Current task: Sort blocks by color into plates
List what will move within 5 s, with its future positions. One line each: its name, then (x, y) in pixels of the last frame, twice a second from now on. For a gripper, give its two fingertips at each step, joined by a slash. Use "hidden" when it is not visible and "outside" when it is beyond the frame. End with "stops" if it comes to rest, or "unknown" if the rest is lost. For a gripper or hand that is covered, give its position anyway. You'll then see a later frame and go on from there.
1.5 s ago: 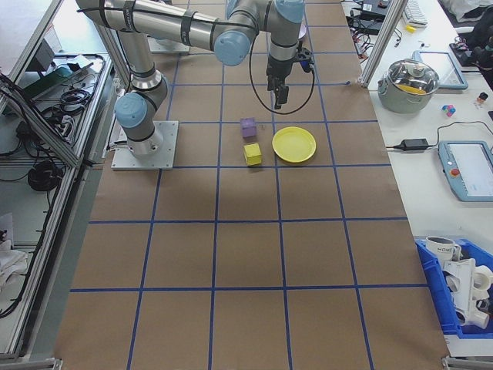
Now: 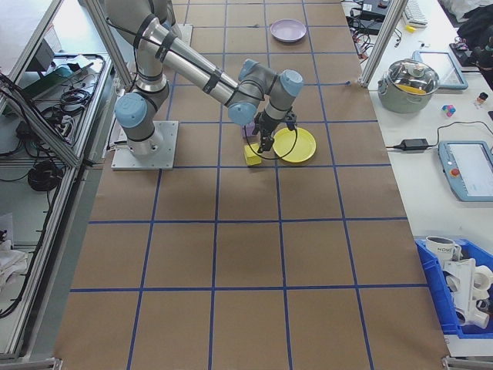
yellow block: (253, 154) (253, 154) (253, 154) (256, 152) (259, 151) (269, 144) (281, 137) (287, 139) (294, 141) stops
robot's right gripper: (256, 135)/(260, 152) (253, 139)/(256, 156) (252, 144)/(254, 157) (252, 152)/(252, 152) (257, 150)/(257, 150) (272, 139)/(272, 139) (281, 134)/(281, 134) (290, 130)/(292, 138) (290, 128)/(296, 145) (284, 118)/(290, 134) (266, 105)/(269, 122)

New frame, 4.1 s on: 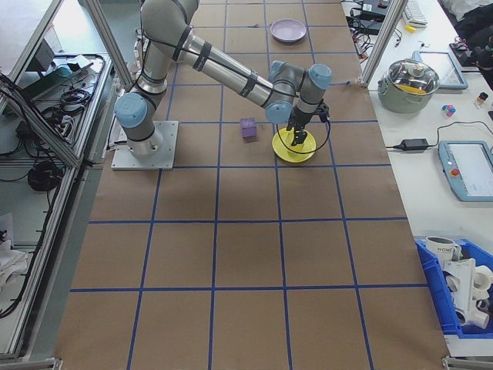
purple block: (248, 127) (248, 127) (248, 127) (248, 127) (248, 127) (248, 126) (254, 116) (258, 104) (257, 80) (256, 56) (253, 45)
robot's right gripper: (290, 128)/(295, 145) (283, 115)/(288, 132) (264, 105)/(267, 122) (253, 108)/(255, 125) (247, 120)/(248, 130) (245, 127)/(245, 127) (251, 123)/(251, 123) (256, 104)/(256, 104) (258, 73)/(258, 73) (254, 51)/(254, 51) (249, 44)/(249, 44)

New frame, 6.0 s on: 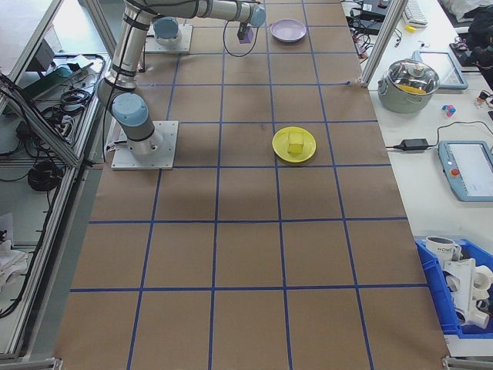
robot's left gripper: outside outside outside outside outside outside/(267, 0) (254, 2)/(264, 10) (252, 13)/(261, 23) (257, 21)/(265, 31) (253, 26)/(261, 36) (250, 32)/(257, 41)
robot's right gripper: (246, 28)/(242, 40) (246, 27)/(242, 40) (250, 23)/(246, 36) (259, 27)/(257, 41) (271, 39)/(273, 53) (281, 48)/(287, 63) (273, 55)/(278, 71) (261, 67)/(263, 83) (256, 68)/(259, 83) stops

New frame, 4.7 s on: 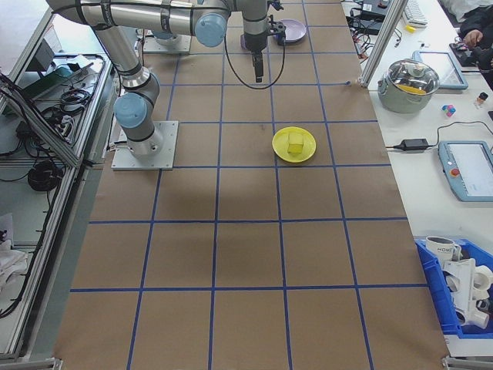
purple block: (248, 41) (248, 41) (248, 41) (249, 40) (264, 31) (280, 22) (289, 20) (293, 23) (296, 27) stops
robot's left gripper: (253, 28)/(260, 37) (249, 35)/(255, 42) (252, 39)/(252, 39) (252, 37)/(252, 37) (269, 15)/(269, 15) (288, 13)/(288, 13) (291, 18)/(291, 20) (299, 13)/(297, 23) (301, 10)/(299, 20) outside/(295, 6) outside

